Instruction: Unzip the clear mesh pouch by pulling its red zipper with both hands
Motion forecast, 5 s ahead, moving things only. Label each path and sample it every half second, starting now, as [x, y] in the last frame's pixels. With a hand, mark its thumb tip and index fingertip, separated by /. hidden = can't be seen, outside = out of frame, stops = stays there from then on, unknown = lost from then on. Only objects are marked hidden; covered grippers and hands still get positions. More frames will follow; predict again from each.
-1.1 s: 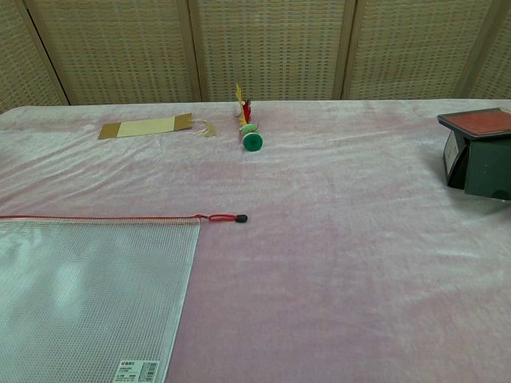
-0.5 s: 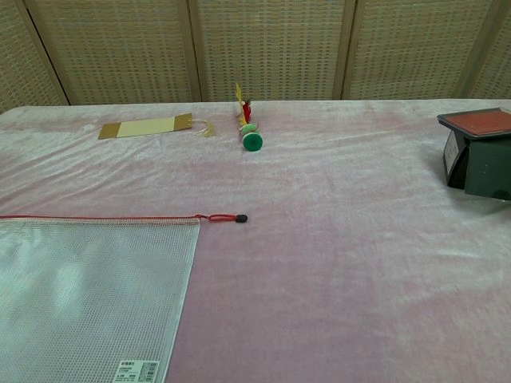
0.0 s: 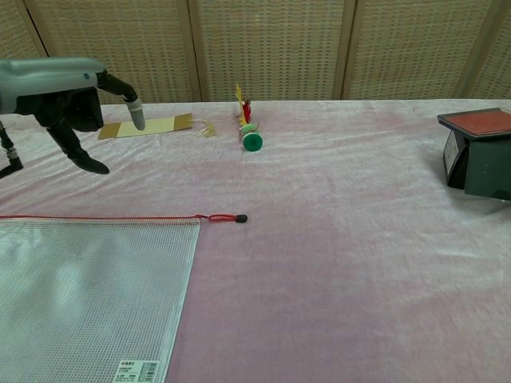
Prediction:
clear mesh pouch with red zipper: [54, 298] [54, 298] [54, 298] [54, 298] [54, 298] [55, 299] [60, 297] [102, 277] [168, 235] [207, 221] [231, 214]
left robot hand: [107, 171]/[141, 128] [203, 197]/[219, 176] [237, 217]/[248, 203] [228, 219]/[238, 205] [224, 225]/[232, 213] [225, 221]/[231, 213] [225, 206]/[231, 202] [228, 152]/[231, 148] [260, 84]/[264, 79] [295, 71]/[299, 65] [318, 60]/[321, 54]
right robot hand: outside outside outside outside outside outside outside outside [509, 161]/[467, 113] [409, 151]/[379, 115] [334, 127]/[323, 109]

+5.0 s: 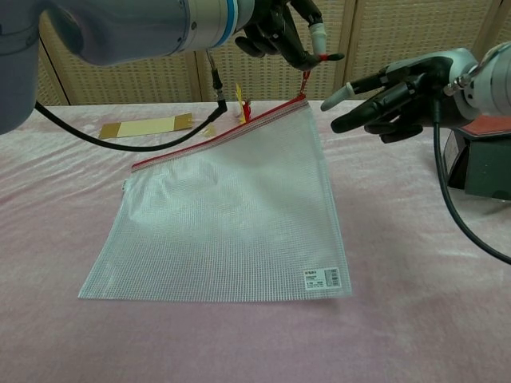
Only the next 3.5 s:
clear mesh pouch with red zipper: [231, 214] [241, 210] [244, 208] [257, 197] [289, 169] [318, 135] [326, 119] [327, 126]
left robot hand: [318, 60]/[321, 54] [326, 54]/[329, 48] [323, 54]/[326, 47] [291, 67]/[295, 60] [246, 81]/[250, 74] [189, 87]/[193, 80] [143, 92]/[146, 87] [141, 97]/[141, 92]
right robot hand: [334, 127]/[323, 109] [307, 124]/[312, 104] [311, 113]/[315, 102] [316, 94]/[321, 83] [332, 49]/[338, 40] [373, 10]/[379, 5] [409, 7]/[415, 4] [410, 17]/[415, 10]

